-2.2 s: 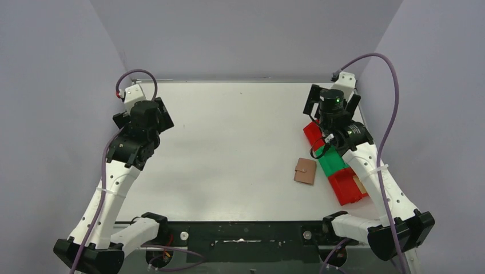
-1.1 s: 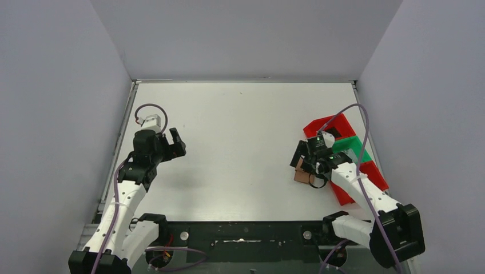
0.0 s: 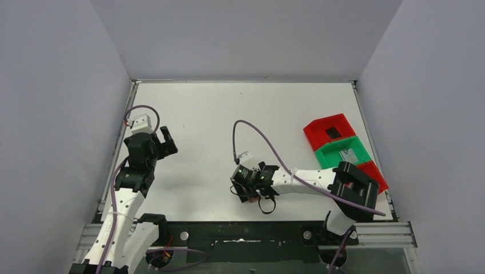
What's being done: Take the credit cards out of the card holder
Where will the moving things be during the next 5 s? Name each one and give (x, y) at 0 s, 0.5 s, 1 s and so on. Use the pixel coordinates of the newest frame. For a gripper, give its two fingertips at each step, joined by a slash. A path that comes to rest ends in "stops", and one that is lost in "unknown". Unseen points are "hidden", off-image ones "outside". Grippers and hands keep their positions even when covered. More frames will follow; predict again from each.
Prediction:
red and green three-bin tray: (346, 158) (346, 158) (346, 158) (346, 158) (346, 158) (340, 157) (325, 154) (287, 141) (268, 138) (256, 139) (255, 139)
black card: (333, 132) hidden hidden hidden hidden hidden hidden hidden hidden hidden (225, 138)
silver card: (349, 155) hidden hidden hidden (349, 155) (344, 155) (330, 153) hidden hidden hidden hidden
plain gold card: hidden hidden (361, 184) (361, 184) (361, 184) hidden hidden hidden hidden (283, 132) (281, 132)
right gripper: (242, 200)/(249, 182) (287, 158)/(293, 142) (321, 140)/(328, 127) (323, 138)/(332, 127) (319, 137)/(327, 127) (309, 137)/(318, 127) (290, 138)/(297, 128) (253, 137)/(258, 127) (231, 145)/(232, 133) (224, 150)/(222, 136) (239, 161)/(240, 140)

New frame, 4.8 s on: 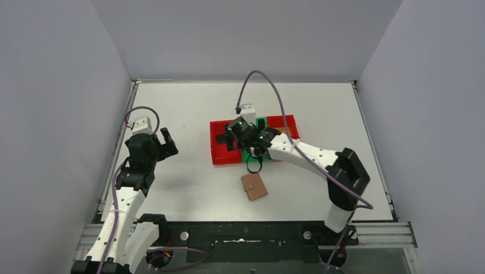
brown leather card holder: (254, 185) (254, 186) (250, 187) (246, 188) (246, 189) (246, 190) (246, 190) (245, 190) (244, 190) (242, 192) (241, 193)
left gripper: (164, 128)/(177, 151) (172, 128)/(190, 146) (218, 149)/(229, 171) (235, 167)/(237, 190) (245, 171)/(244, 193) (252, 171)/(248, 191) (251, 173)/(247, 191) (248, 177)/(245, 193) (245, 180)/(242, 194) (240, 183)/(238, 196) (244, 182)/(241, 195)
right gripper: (229, 148)/(227, 129) (257, 184)/(261, 161) (252, 184)/(265, 165) (251, 187)/(269, 170) (251, 186)/(269, 170) (253, 186)/(271, 170) (253, 186)/(271, 169) (251, 185)/(268, 168) (249, 185)/(266, 167) stops

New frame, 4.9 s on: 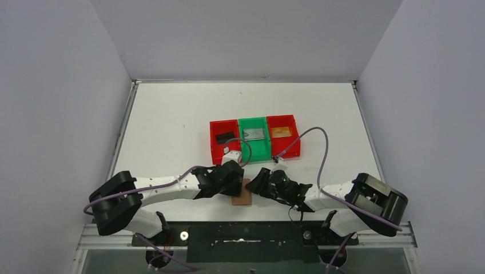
left gripper: (242, 182)/(239, 195) (252, 183)/(247, 195) (252, 183)/(247, 194) (254, 184)/(248, 194) (246, 186)/(242, 196) (232, 189)/(231, 200) (231, 188)/(228, 198) (229, 191)/(228, 196) (240, 185)/(237, 192) (232, 188)/(229, 195) (223, 192)/(221, 197)
right gripper: (246, 187)/(264, 169) (250, 189)/(261, 170) (250, 189)/(261, 170) (250, 190)/(261, 170) (249, 189)/(262, 170) (248, 188)/(264, 170) (248, 188)/(264, 170) (249, 187)/(262, 167) (254, 184)/(270, 165) (259, 185)/(275, 167) (255, 186)/(271, 168)

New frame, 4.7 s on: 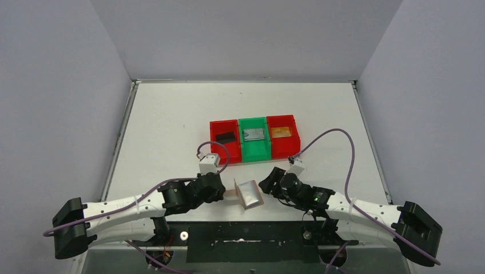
brown leather card holder: (248, 195) (245, 195) (242, 196) (242, 196) (242, 196) (241, 196) (237, 198) (235, 198) (237, 197) stops
left gripper: (225, 191)/(224, 197) (221, 192)/(219, 198) (217, 193)/(217, 198) (217, 193)/(217, 198) (217, 193)/(217, 198) (215, 192)/(215, 197) (214, 191)/(213, 197) (221, 192)/(219, 198) (226, 194)/(223, 199) (225, 196)/(223, 200) (229, 193)/(227, 198)
right gripper: (260, 186)/(276, 168) (252, 187)/(267, 168) (246, 187)/(260, 168) (244, 189)/(259, 169) (237, 189)/(253, 168) (225, 190)/(240, 167) (221, 191)/(234, 168) (225, 191)/(237, 170) (231, 188)/(244, 168) (237, 185)/(251, 164) (250, 189)/(259, 170)

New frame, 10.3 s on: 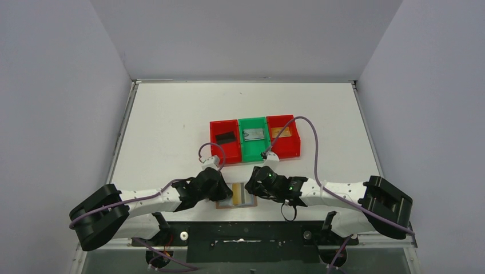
gold card with black stripe: (238, 194) (238, 194) (237, 194) (234, 193) (231, 192) (229, 187) (227, 181) (230, 169) (237, 166) stops
left gripper: (233, 193)/(231, 196) (233, 193)/(231, 196) (236, 192)/(234, 196) (232, 192)/(231, 195) (228, 191)/(228, 194) (226, 186)/(225, 189) (225, 180)/(224, 183) (227, 169)/(226, 171) (234, 166)/(233, 169) stops
right gripper: (246, 188)/(255, 169) (243, 190)/(251, 171) (241, 190)/(252, 171) (241, 190)/(253, 171) (244, 189)/(254, 171) (255, 183)/(257, 168) (264, 178)/(259, 166) (269, 171)/(259, 159) (254, 169)/(250, 164) (247, 169)/(246, 165) (246, 169)/(245, 166)

